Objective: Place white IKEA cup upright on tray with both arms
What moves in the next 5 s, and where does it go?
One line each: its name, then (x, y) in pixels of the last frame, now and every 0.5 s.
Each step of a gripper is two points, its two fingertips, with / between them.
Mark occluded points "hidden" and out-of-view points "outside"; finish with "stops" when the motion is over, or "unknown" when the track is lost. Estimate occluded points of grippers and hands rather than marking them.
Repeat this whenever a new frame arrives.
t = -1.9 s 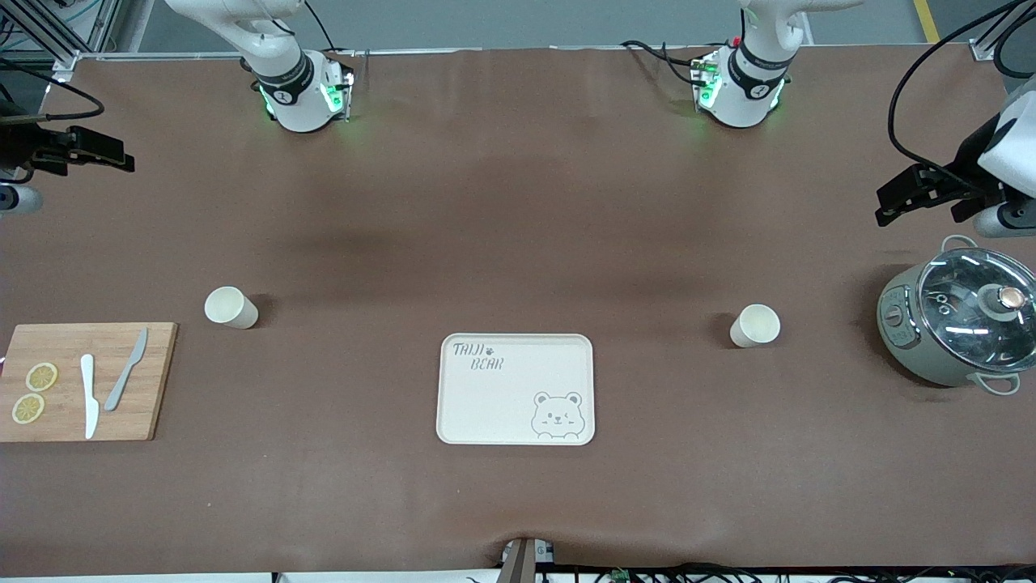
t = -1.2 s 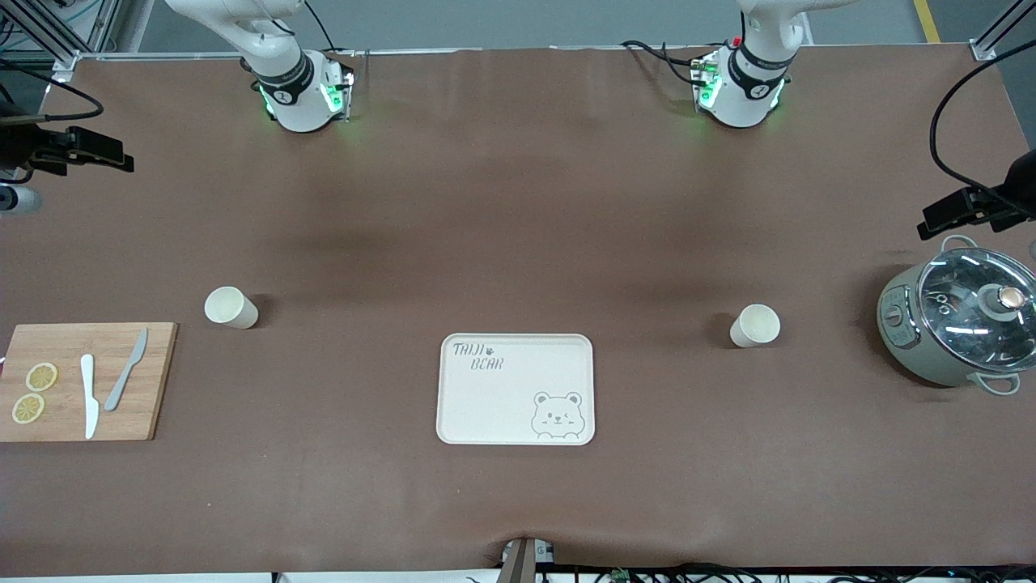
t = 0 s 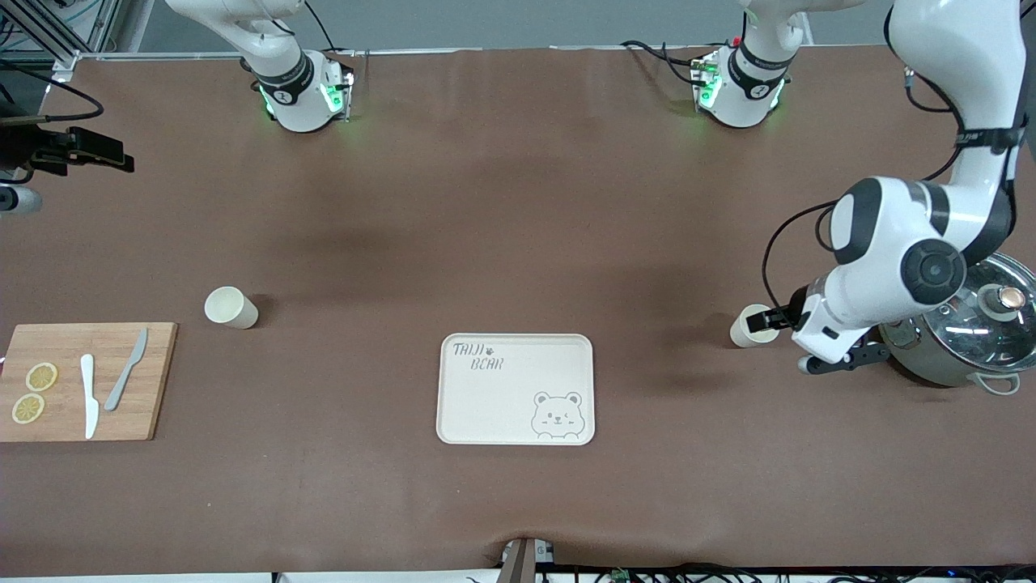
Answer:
white cup: (754, 325) (754, 325) (754, 325) (756, 325) (754, 330) (708, 340) (667, 351) (626, 362) (580, 361) (564, 370) (563, 372)
robot's left gripper: (754, 327)/(798, 317) (768, 335)/(804, 324) (761, 323)/(793, 313) (770, 322)/(778, 319) (771, 326)/(772, 325) (726, 335)/(727, 335) (679, 350)/(681, 350) (640, 358)/(642, 357) (594, 358)/(596, 357) (578, 367)/(580, 366) (572, 370)/(585, 365)
robot's right gripper: (69, 168)/(131, 165) (69, 168)/(131, 165) (69, 168)/(131, 165) (70, 169)/(131, 165) (70, 169)/(131, 165) (65, 170)/(125, 168) (55, 197)/(116, 195) (64, 234)/(124, 234) (103, 287)/(157, 287) (123, 292)/(169, 297) (169, 293)/(208, 298)

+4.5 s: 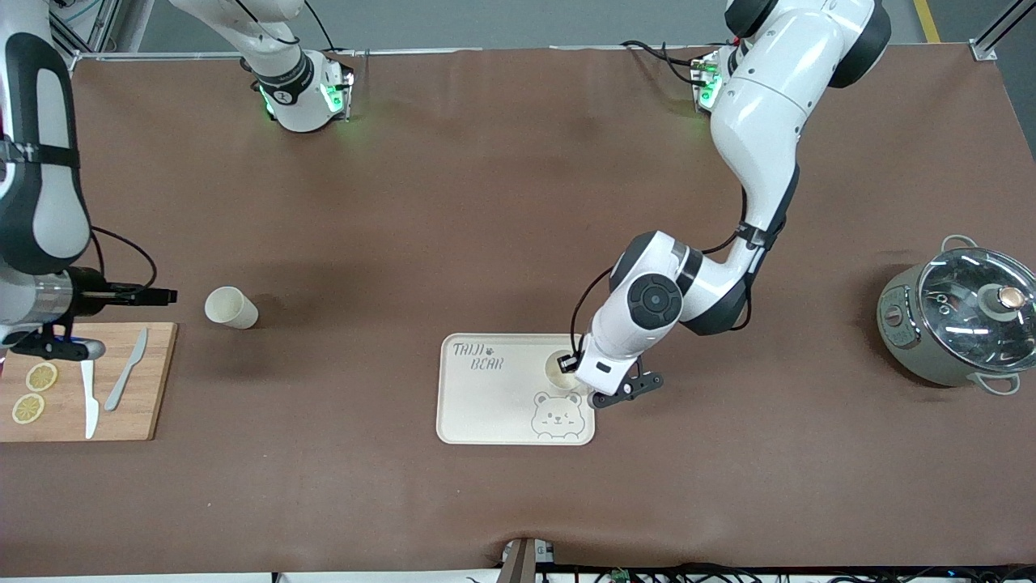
white cup: (231, 308) (232, 308) (233, 308) (253, 307) (329, 317) (428, 335) (456, 361) stops
robot's left gripper: (578, 367)/(580, 366) (572, 372)/(587, 366) (600, 386)/(647, 372) (723, 352)/(781, 343) (858, 280)/(927, 269) (912, 228)/(985, 212) (947, 217)/(1023, 202) (926, 216)/(1000, 204) (915, 202)/(989, 190) (917, 186)/(989, 174) (888, 181)/(961, 178)
robot's right gripper: (128, 291)/(174, 296) (171, 292)/(211, 297) (199, 302)/(214, 304) (229, 298)/(230, 298) (311, 305)/(312, 306) (419, 319)/(420, 320) (446, 347)/(447, 348) (457, 347)/(459, 350) (443, 320)/(469, 345) (354, 312)/(391, 347) (189, 273)/(230, 307)

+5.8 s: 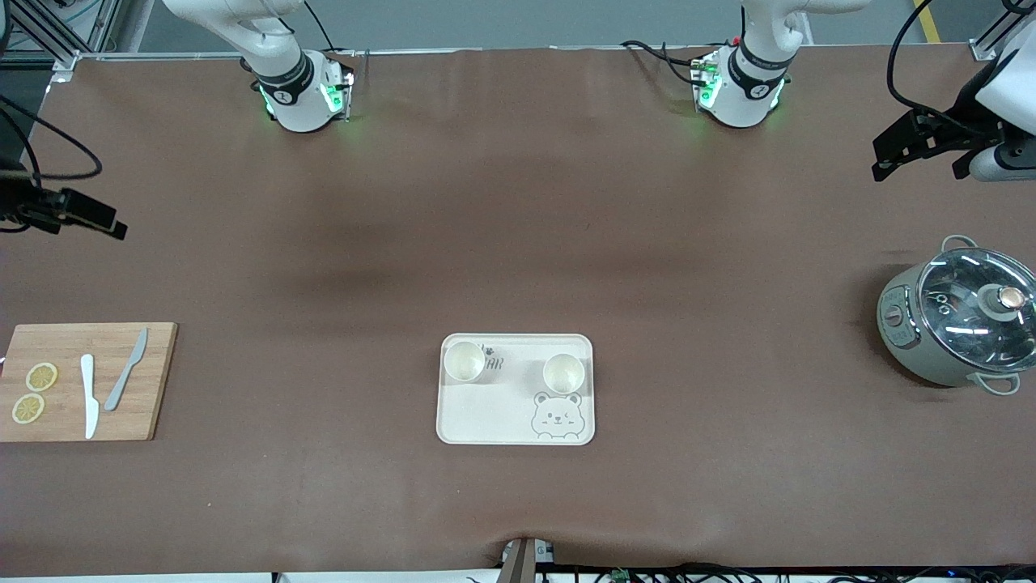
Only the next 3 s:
robot's right gripper: (62, 228)/(122, 233) (59, 207)/(122, 202) (70, 206)/(133, 202) (72, 199)/(134, 196) stops

